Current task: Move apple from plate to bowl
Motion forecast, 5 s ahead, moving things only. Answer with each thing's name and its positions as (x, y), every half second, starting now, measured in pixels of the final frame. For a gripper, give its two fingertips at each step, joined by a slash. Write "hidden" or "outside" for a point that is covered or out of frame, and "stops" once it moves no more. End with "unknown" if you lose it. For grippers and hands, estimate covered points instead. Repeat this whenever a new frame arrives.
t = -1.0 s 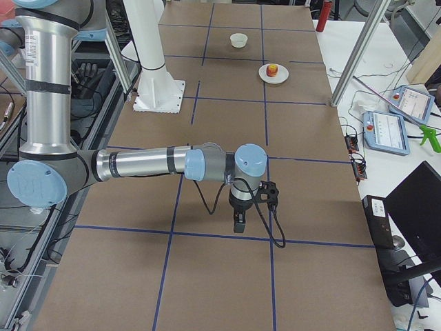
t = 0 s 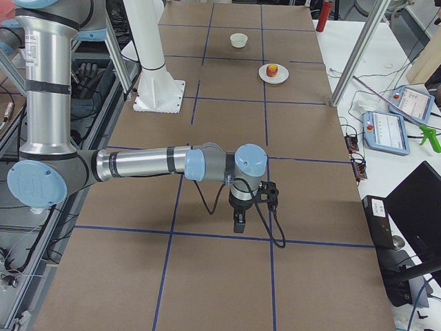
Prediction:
red-yellow apple: (272, 70) (272, 70) (272, 70) (272, 70) (272, 70) (272, 70) (274, 65) (275, 59) (275, 53) (255, 37) (244, 30)
right gripper: outside outside outside outside (274, 55)/(271, 48) (277, 67)/(273, 59) (278, 64)/(274, 57) (278, 61)/(274, 55) (277, 57)/(273, 52) (256, 41)/(253, 36) (243, 33)/(242, 28)

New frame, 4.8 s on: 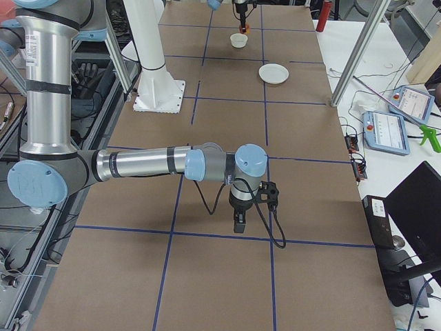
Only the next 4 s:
red-yellow apple: (245, 28) (243, 31) (240, 36) stops
right gripper: (244, 32)/(243, 27) (242, 35)/(241, 30) (240, 39)/(239, 34) (244, 31)/(243, 26) (249, 20)/(248, 15) (254, 10)/(253, 6) outside outside outside

